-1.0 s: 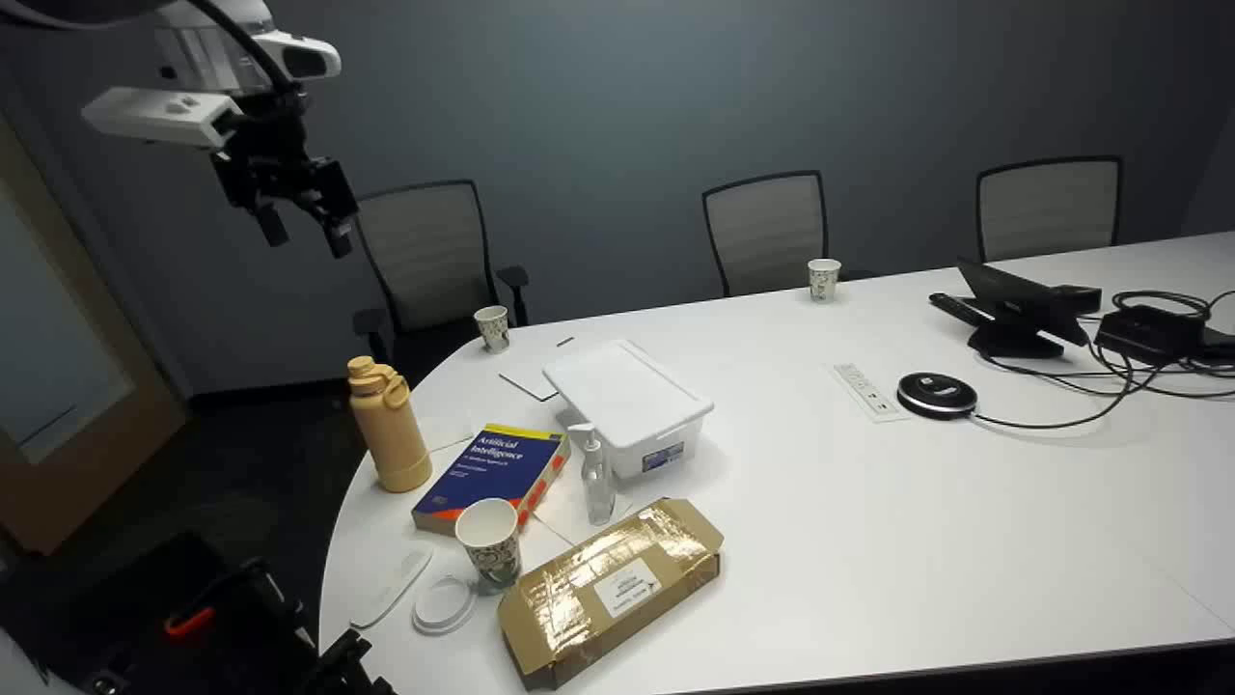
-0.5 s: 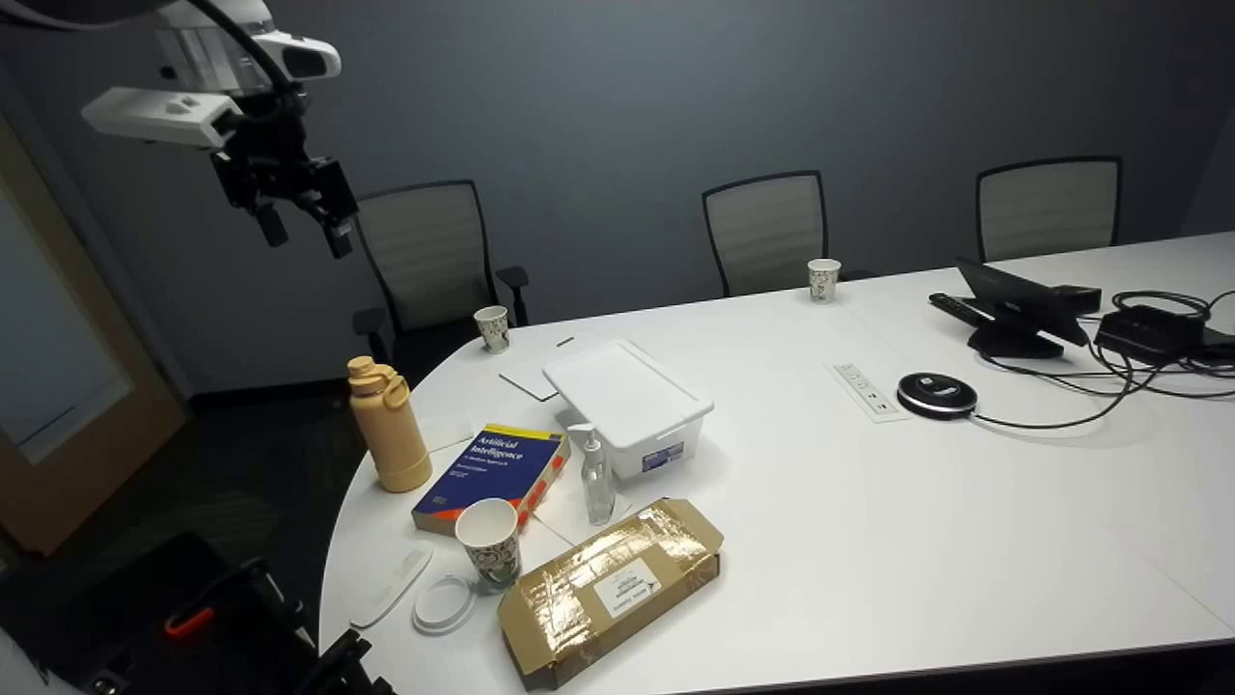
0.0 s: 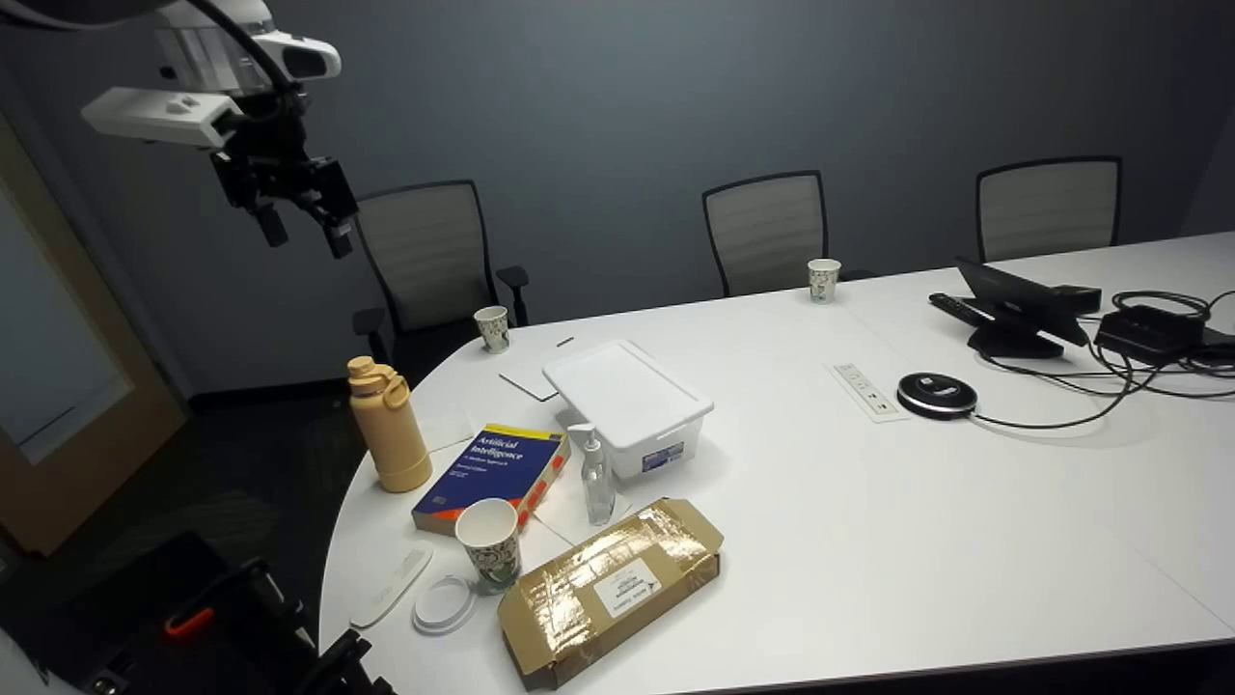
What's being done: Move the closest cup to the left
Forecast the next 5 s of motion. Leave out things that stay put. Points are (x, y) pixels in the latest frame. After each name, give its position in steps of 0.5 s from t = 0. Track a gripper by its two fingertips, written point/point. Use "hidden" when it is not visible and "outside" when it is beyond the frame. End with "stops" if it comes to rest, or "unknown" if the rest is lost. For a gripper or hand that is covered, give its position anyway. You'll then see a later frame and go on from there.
patterned paper cup: (490, 543) (490, 543) (490, 543) (490, 543) (490, 543) (490, 543) (490, 543) (496, 541) (486, 489) (417, 448) (335, 450)
gripper: (345, 252)/(284, 242) (388, 295)/(337, 282) (439, 394)/(398, 377) (449, 479)/(412, 455) (459, 524)/(424, 499) (483, 527)/(448, 503) (486, 530)/(466, 516) (485, 528)/(484, 527) (479, 475)/(478, 475) (401, 429)/(400, 429) (324, 435)/(323, 435)

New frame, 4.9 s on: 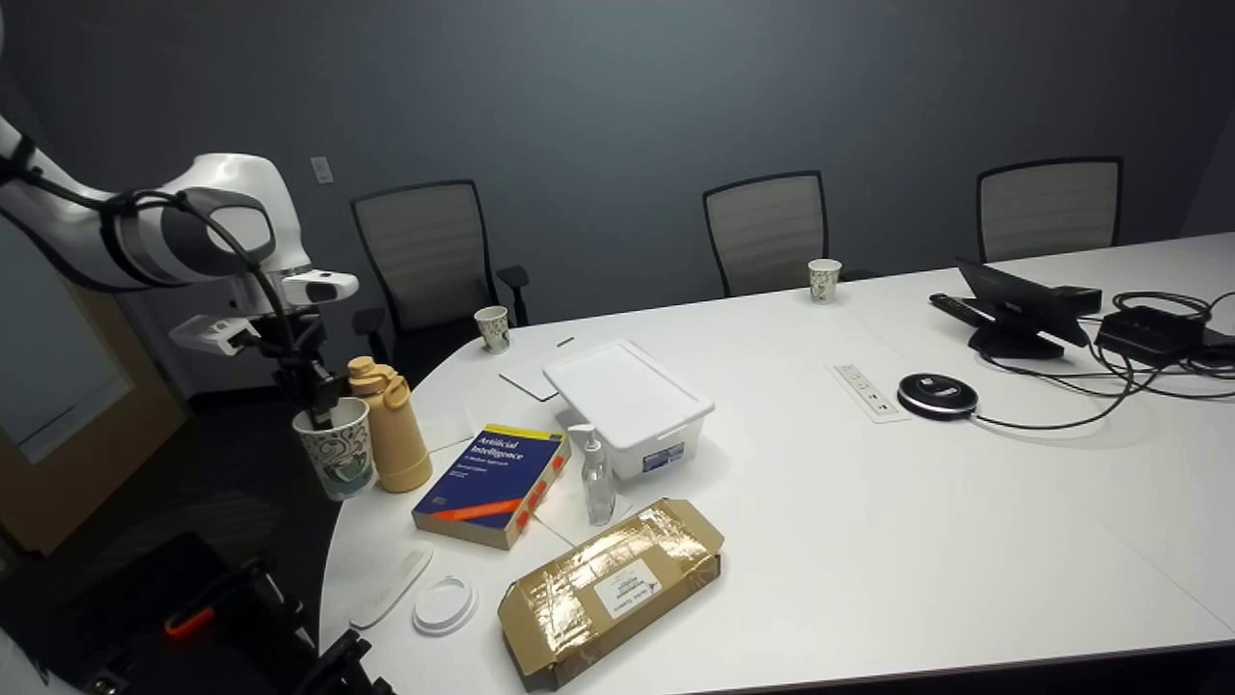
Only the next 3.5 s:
patterned paper cup: (336, 448) (330, 464) (328, 494) (345, 504) (361, 512) stops
gripper: (327, 433)/(327, 433) (317, 453)/(316, 453) (310, 486)/(309, 486) (327, 498)/(326, 498) (346, 504)/(341, 504) (376, 493)/(345, 494) (387, 447)/(343, 447) (416, 382)/(377, 376)

